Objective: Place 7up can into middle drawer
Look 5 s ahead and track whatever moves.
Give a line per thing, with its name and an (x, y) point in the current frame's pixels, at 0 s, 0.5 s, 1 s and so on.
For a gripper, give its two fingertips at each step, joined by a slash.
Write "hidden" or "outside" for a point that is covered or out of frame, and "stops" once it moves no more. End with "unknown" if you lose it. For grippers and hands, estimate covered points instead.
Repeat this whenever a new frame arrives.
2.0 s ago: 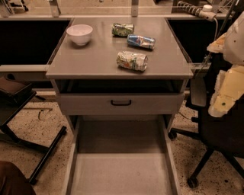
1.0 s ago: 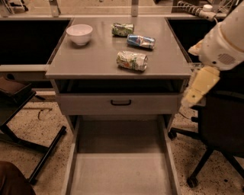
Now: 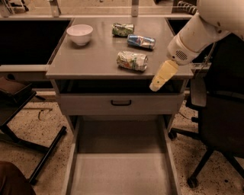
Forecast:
robot gripper with yellow fingers: (153, 89)/(169, 53) (144, 82)/(157, 53) (135, 76)/(146, 53) (128, 70)/(136, 52) (125, 66)/(132, 49) (129, 64)/(136, 48) (133, 65)/(140, 49) (136, 66)/(142, 50) (135, 69)/(142, 52) (135, 71)/(142, 54) (138, 69)/(144, 54)

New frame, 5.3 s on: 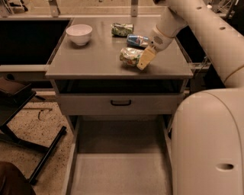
crumpled 7up can: (135, 58) (143, 66) (152, 75) (152, 84) (146, 87) (149, 109) (149, 127) (147, 142) (142, 152) (136, 159) (126, 164)
robot gripper with yellow fingers: (140, 68)/(145, 54) (150, 79)/(156, 63) (160, 90)/(167, 71) (160, 100)/(167, 79) (153, 103)/(160, 82) (155, 124)/(161, 106) (153, 141)/(160, 125) (150, 156)/(157, 141) (145, 166)/(152, 152) (138, 173)/(145, 161) (127, 179)/(134, 166)

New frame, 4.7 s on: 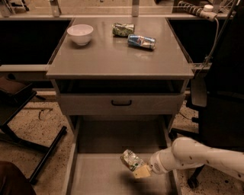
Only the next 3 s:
crumpled 7up can: (133, 162) (122, 165) (112, 166) (110, 162) stops
robot gripper with yellow fingers: (136, 176)/(143, 163) (123, 179)/(131, 166) (112, 181)/(120, 168) (110, 176)/(118, 164) stops

